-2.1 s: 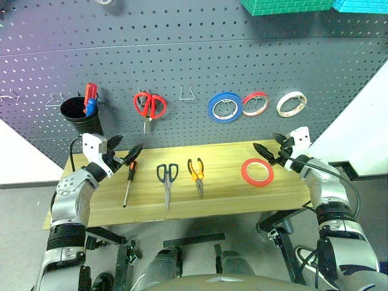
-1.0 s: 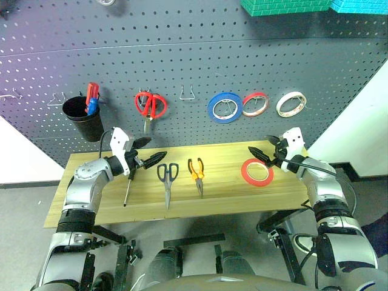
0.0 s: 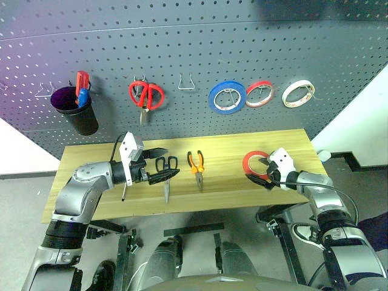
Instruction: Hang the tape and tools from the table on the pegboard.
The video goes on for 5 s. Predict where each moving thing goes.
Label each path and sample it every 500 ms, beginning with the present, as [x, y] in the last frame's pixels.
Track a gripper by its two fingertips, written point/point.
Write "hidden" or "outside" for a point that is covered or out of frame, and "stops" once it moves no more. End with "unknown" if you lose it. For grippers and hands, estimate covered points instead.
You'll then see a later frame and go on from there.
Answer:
wide red tape roll: [258, 165] [260, 159] [261, 157] [261, 157] [259, 157] [258, 155] [260, 150] [267, 141] [279, 136] [287, 129] [291, 118]
orange-handled pliers: [197, 169] [198, 163] stops
left gripper: [169, 150]/[180, 170] [169, 154]/[181, 173] [169, 155]/[181, 175] [170, 153]/[181, 176] [171, 148]/[181, 172] [171, 144]/[182, 168] [173, 137]/[184, 161] [174, 131]/[186, 155] [176, 128]/[188, 152] [177, 125]/[189, 149] [178, 122]/[190, 145]
right gripper: [245, 175]/[258, 159] [247, 176]/[259, 160] [247, 178]/[259, 162] [247, 176]/[258, 159] [247, 172]/[255, 160] [249, 167]/[253, 161] [251, 161]/[256, 155] [255, 150]/[261, 145] [264, 142]/[272, 138] [270, 133]/[279, 129] [274, 122]/[283, 118]

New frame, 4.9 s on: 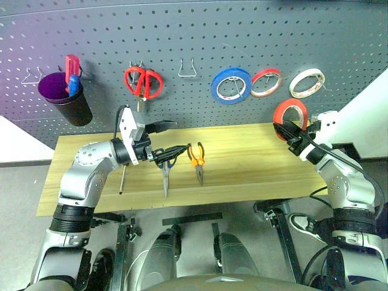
wide red tape roll: [290, 119] [295, 110] [296, 97] [295, 90] [287, 84] [271, 88] [267, 92] [265, 91] stops
left gripper: [178, 122]/[190, 145] [178, 120]/[190, 144] [178, 121]/[190, 144] [179, 121]/[190, 144] [179, 122]/[190, 145] [177, 122]/[190, 145] [174, 115]/[189, 138] [173, 113]/[189, 137] [173, 113]/[189, 136] [173, 114]/[189, 138] [164, 119]/[180, 140]
right gripper: [273, 124]/[282, 120] [276, 115]/[286, 111] [277, 102]/[287, 98] [276, 95]/[286, 91] [268, 91]/[278, 86] [253, 97]/[263, 92] [250, 102]/[259, 96] [248, 103]/[256, 97] [242, 109]/[260, 96] [242, 117]/[262, 102] [235, 125]/[253, 111]

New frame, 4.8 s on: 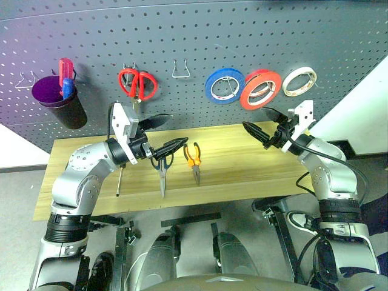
wide red tape roll: [261, 91] [263, 90] [267, 91] [271, 91] [272, 89] [272, 87] [273, 86] [273, 84] [274, 83] [276, 81] [277, 81]
left gripper: [173, 115]/[189, 138] [151, 124]/[168, 144] [138, 134]/[158, 152] [131, 141]/[152, 158] [131, 142]/[152, 160] stops
right gripper: [242, 122]/[261, 108] [223, 129]/[241, 116] [206, 148]/[223, 136] [192, 162]/[209, 152] [192, 168]/[206, 159] [183, 170]/[196, 159] [183, 166]/[192, 154] [183, 161]/[190, 148] [184, 157]/[189, 144] stops

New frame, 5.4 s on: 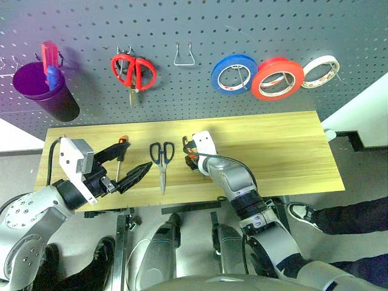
wide red tape roll: [278, 81] [278, 81] [278, 81] [278, 81] [278, 81] [278, 80] [275, 82] [272, 84] [270, 87] [267, 91] [265, 93]
orange-handled pliers: [194, 156] [194, 155] [194, 155] [195, 154] [201, 152] [209, 150] [211, 137] [213, 124] [213, 110] [212, 92] [206, 71]
left gripper: [130, 143]/[152, 162] [131, 143]/[152, 162] [130, 142]/[152, 161] [130, 141]/[152, 160] [131, 139]/[152, 158] [131, 131]/[152, 149] [133, 126]/[155, 143] [134, 120]/[157, 137] [135, 115]/[158, 131] [132, 109]/[156, 124] [130, 99]/[155, 115]
right gripper: [185, 157]/[187, 145] [186, 155]/[187, 143] [187, 155]/[186, 142] [189, 154]/[187, 142] [194, 152]/[195, 140] [201, 151]/[207, 139] [203, 138]/[213, 130] [205, 125]/[218, 122] [204, 110]/[219, 109] [202, 94]/[218, 93] [195, 73]/[212, 72]

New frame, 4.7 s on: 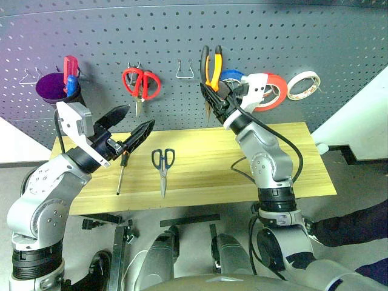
orange-handled pliers: [210, 81] [202, 64] [196, 49] [192, 37] [187, 35] [188, 33] [190, 34] [189, 45] [189, 55] [190, 63] [195, 66]
left gripper: [130, 105]/[155, 120] [129, 96]/[155, 111] [129, 98]/[155, 113] [129, 100]/[155, 114] [130, 102]/[156, 116] [131, 105]/[157, 119] [132, 107]/[158, 121] stops
right gripper: [200, 83]/[217, 81] [191, 67]/[209, 66] [185, 52]/[204, 50] [180, 38]/[200, 38] [175, 36]/[195, 35] [176, 34]/[196, 33] [177, 35]/[198, 33] [177, 48]/[196, 44] [178, 59]/[196, 54] [174, 65]/[199, 55] [178, 66]/[206, 54]

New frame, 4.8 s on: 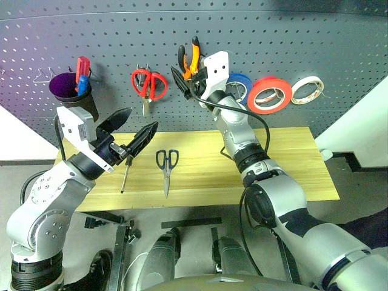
orange-handled pliers: [190, 67] [199, 66] [209, 67] [207, 69] [203, 67] [198, 64] [193, 63] [190, 63] stops
left gripper: [132, 108]/[158, 122] [133, 109]/[160, 123] [135, 109]/[161, 123] [134, 110]/[160, 123] [135, 111]/[160, 125] [135, 113]/[160, 126] [135, 113]/[160, 126] [134, 114]/[160, 127] [135, 114]/[160, 127] [136, 114]/[161, 128] [130, 124]/[154, 137]
right gripper: [171, 67]/[199, 55] [185, 65]/[213, 53] [200, 65]/[228, 54] [201, 63]/[231, 54] [193, 59]/[223, 50] [182, 52]/[211, 44] [175, 50]/[204, 41] [179, 43]/[208, 35] [182, 37]/[213, 28] [183, 63]/[213, 47] [195, 111]/[219, 92]

